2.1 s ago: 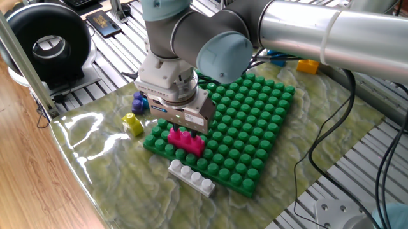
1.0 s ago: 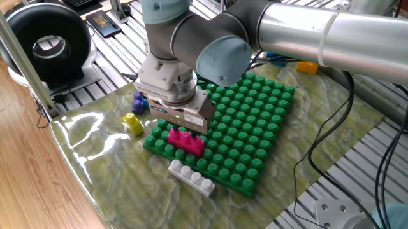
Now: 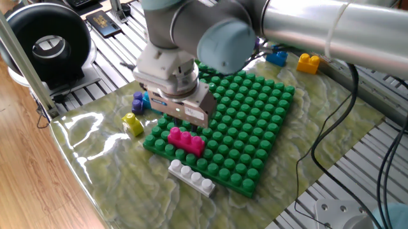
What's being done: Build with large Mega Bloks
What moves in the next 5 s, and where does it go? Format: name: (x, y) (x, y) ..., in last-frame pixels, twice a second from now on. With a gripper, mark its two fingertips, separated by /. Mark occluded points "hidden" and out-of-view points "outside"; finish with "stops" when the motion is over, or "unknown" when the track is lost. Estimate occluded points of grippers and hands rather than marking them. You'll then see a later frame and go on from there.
gripper: (191, 130)/(176, 124) (189, 135)/(176, 124) (174, 147)/(170, 135) (156, 144)/(158, 136) (141, 138)/(143, 136) (128, 139)/(130, 137) (143, 150)/(144, 148) (166, 164)/(172, 157) (176, 171)/(186, 157) (176, 172)/(187, 160) (180, 170)/(185, 164)

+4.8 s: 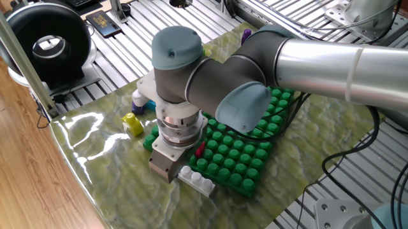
gripper: (180, 170)/(185, 163) (181, 171)/(186, 164) (180, 174)/(190, 161) (179, 175)/(189, 163) (178, 177)/(189, 164) (178, 178)/(188, 165) (178, 178)/(188, 166) (179, 178)/(189, 165) (177, 182)/(188, 169) (177, 184)/(188, 172) (184, 180)/(189, 174)

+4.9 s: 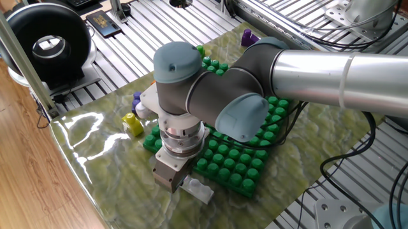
white four-stud block: (191, 183) (192, 183) (193, 184) (193, 184) (193, 184) (193, 184) (192, 184) (190, 182) (190, 169) (196, 148) (203, 132)
gripper: (183, 180)/(188, 173) (185, 182)/(191, 173) (181, 188)/(195, 168) (184, 185)/(194, 172) (187, 186)/(196, 173) (189, 183)/(194, 177) (189, 181)/(191, 179) (188, 180)/(189, 178) (186, 172)/(188, 170) (189, 150)/(191, 147) (198, 131)/(199, 129)

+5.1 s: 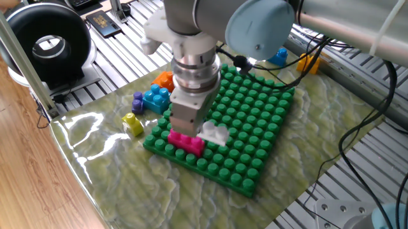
white four-stud block: (205, 130) (211, 120) (209, 121) (206, 121) (202, 121) (201, 120) (205, 117) (212, 123) (214, 126) (215, 129) (215, 130)
gripper: (201, 126)/(202, 124) (208, 117)/(209, 115) (207, 118)/(207, 115) (205, 118)/(206, 116) (201, 117)/(202, 115) (196, 116)/(198, 114) (202, 114)/(203, 112) (207, 118)/(208, 116) (211, 122)/(212, 120) (212, 125)/(213, 123) (211, 127)/(212, 125)

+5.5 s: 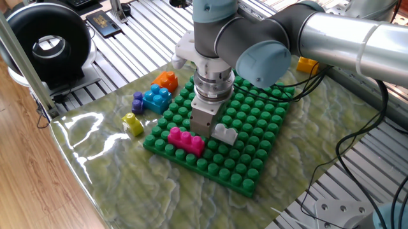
gripper: (212, 127)/(213, 125) (211, 127)/(212, 125) (211, 128)/(212, 126) (211, 129)/(212, 127) (210, 130)/(211, 128) (210, 129)/(211, 128) (210, 129)/(211, 127) (210, 130)/(211, 128) (210, 133)/(213, 128) (209, 136)/(215, 125) (208, 138)/(217, 121)

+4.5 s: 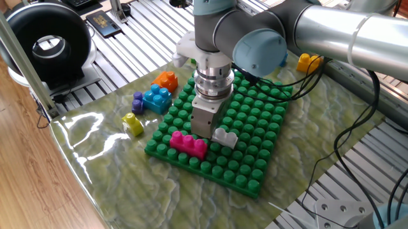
gripper: (209, 136)/(215, 125) (208, 138)/(217, 121) (212, 131)/(215, 125) (213, 126)/(216, 120) (210, 121)/(211, 120) (208, 123)/(209, 121) (209, 124)/(210, 123) (209, 125)/(210, 123) (209, 126)/(210, 124) (209, 127)/(210, 125) (213, 126)/(214, 124)

